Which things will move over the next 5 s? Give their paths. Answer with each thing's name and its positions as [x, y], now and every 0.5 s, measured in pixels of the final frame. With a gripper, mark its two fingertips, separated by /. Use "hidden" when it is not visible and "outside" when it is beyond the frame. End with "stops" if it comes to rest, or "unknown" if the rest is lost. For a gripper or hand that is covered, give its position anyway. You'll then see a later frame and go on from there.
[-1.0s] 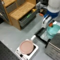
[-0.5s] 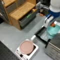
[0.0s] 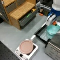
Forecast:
orange toy carrot: [54, 23] [54, 24] [55, 24] [55, 25] [53, 28] [53, 28] [52, 29] [52, 29] stops
gripper: [54, 21]/[52, 24] [55, 22]/[53, 24] [56, 22]/[54, 25] [56, 23]/[53, 25] [56, 22]/[52, 27] [57, 22]/[52, 27] [57, 22]/[52, 27] [56, 21]/[52, 27] [55, 17]/[53, 23] [50, 13]/[49, 19] [41, 13]/[44, 20]

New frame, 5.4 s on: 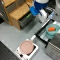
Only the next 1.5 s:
gripper: [36, 15]/[40, 21] [34, 16]/[40, 22] [33, 16]/[40, 21] [32, 17]/[39, 22]

